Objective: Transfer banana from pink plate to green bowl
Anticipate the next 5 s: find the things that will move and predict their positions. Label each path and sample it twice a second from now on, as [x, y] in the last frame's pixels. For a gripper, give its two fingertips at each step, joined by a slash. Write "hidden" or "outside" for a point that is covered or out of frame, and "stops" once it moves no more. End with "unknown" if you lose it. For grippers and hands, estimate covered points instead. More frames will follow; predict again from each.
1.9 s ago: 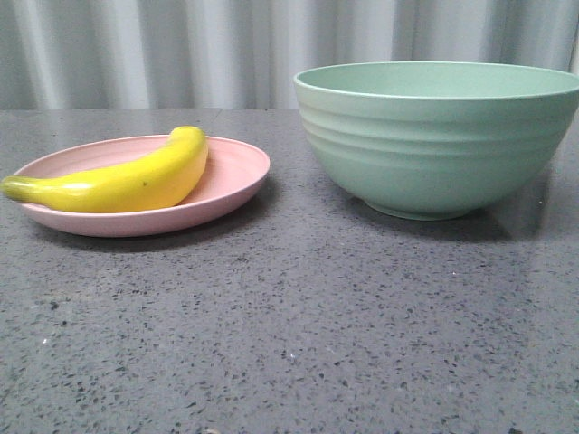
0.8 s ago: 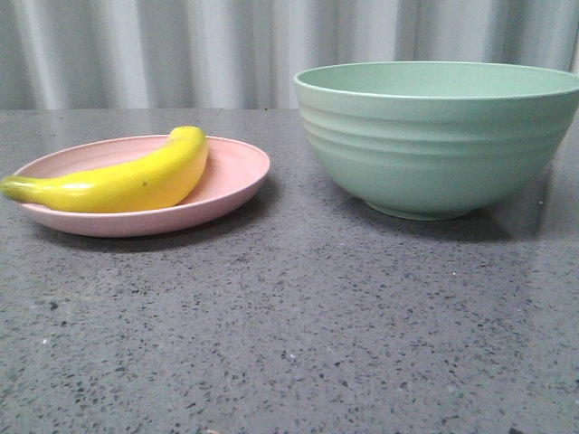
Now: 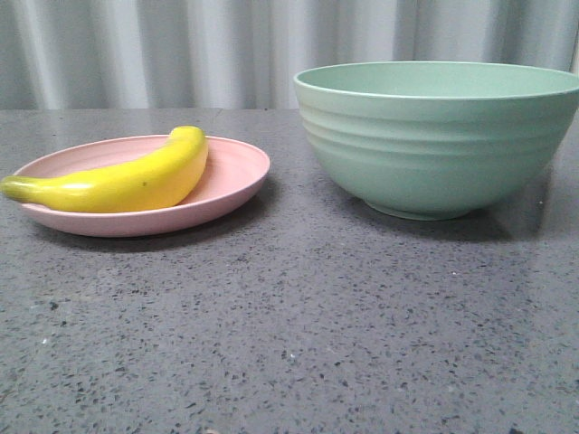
yellow banana: [125, 180] [125, 180] [125, 180] [125, 180] [125, 180] [125, 180] [125, 180] [125, 180] [124, 180] [132, 165] [172, 84]
left gripper: outside outside outside outside outside outside [104, 89]/[28, 84] [189, 195]/[117, 169] [178, 200]/[122, 171] [178, 189]/[135, 157] [229, 110]/[178, 72]

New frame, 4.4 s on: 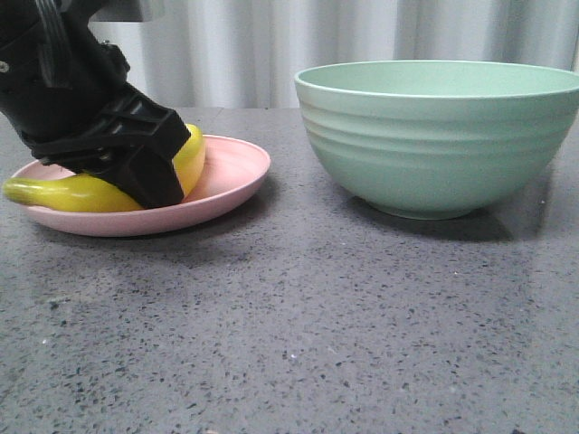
yellow banana: [124, 181] [165, 100] [221, 42] [320, 67] [325, 67] [340, 48] [405, 39] [445, 81] [447, 103] stops
left gripper: [168, 204]/[127, 174] [219, 126]/[169, 88] [288, 71]/[227, 26] [402, 107]/[325, 48] [408, 102]/[333, 47] outside outside outside outside outside outside
right gripper: outside outside outside outside [438, 68]/[439, 34] outside outside [509, 24]/[512, 5] outside outside outside

